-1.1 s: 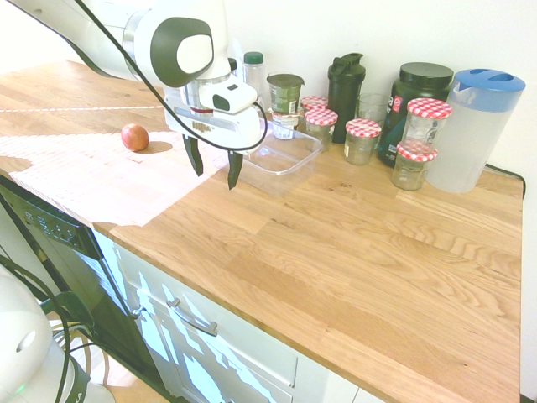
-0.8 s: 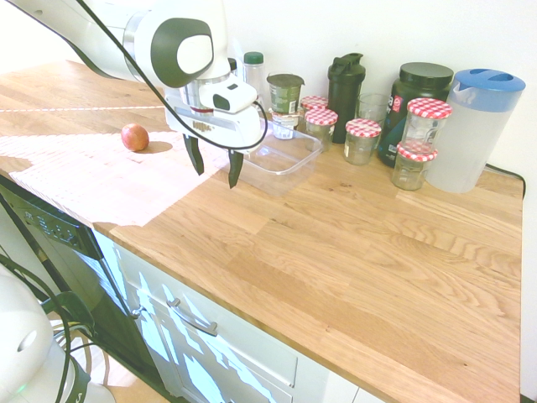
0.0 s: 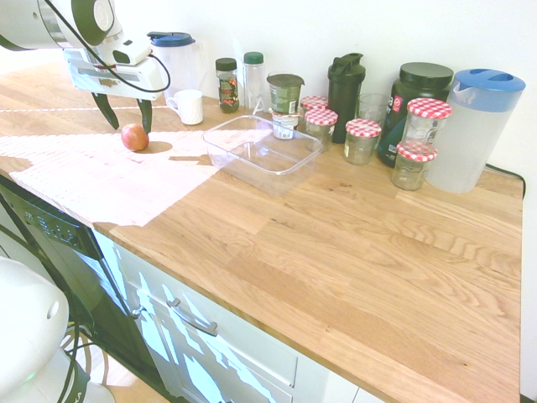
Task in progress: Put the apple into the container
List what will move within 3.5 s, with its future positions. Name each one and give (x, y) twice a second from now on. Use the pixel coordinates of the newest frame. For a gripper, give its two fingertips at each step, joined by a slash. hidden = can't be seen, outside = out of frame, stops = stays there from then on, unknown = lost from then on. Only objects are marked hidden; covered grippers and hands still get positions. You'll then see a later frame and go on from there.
red apple: (135, 138) (135, 138) (135, 138) (132, 132) (154, 120) (230, 128) (256, 151) (256, 154)
gripper: (148, 130)/(119, 126) (146, 132)/(117, 131) (149, 139)/(122, 139) (147, 140)/(122, 139) (157, 88)/(135, 86) (262, 123)/(239, 116) (268, 159)/(246, 151) (268, 162)/(247, 155)

